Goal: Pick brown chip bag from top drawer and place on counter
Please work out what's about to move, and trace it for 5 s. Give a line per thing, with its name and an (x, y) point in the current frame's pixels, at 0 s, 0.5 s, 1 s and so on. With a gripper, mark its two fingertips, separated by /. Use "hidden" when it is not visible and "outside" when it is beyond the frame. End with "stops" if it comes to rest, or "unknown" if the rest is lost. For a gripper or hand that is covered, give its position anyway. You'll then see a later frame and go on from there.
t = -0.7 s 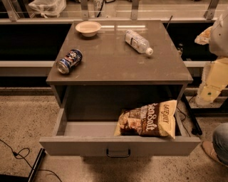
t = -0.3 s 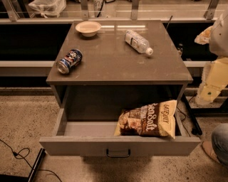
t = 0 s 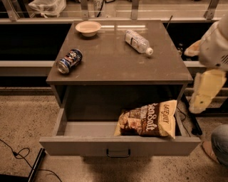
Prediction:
brown chip bag: (149, 121) (149, 121) (149, 121) (149, 121) (149, 121) (149, 121) (149, 121) (148, 121) (146, 121) (142, 121) (142, 121)
robot gripper: (185, 53)/(194, 111) (178, 62)/(187, 119) (178, 70)/(188, 126) (178, 77)/(190, 131) (170, 85)/(187, 135) (162, 92)/(186, 138) (160, 93)/(186, 139) (154, 105)/(177, 137) (156, 112)/(171, 132) (152, 117)/(158, 125) (151, 116)/(156, 124)

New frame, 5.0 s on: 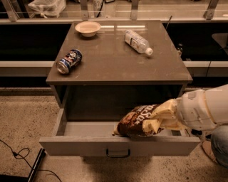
brown chip bag: (142, 121) (134, 102) (130, 95) (120, 76) (113, 60) (108, 50) (110, 49) (111, 48) (112, 47) stops
robot gripper: (151, 116)/(156, 124) (140, 83)/(146, 91) (136, 71)/(142, 80) (126, 49)/(133, 57) (118, 33)/(124, 41) (113, 25)/(119, 32) (113, 26)/(119, 33) (114, 27)/(120, 34) (115, 31)/(121, 37) (116, 34)/(122, 41) (116, 28)/(128, 42)

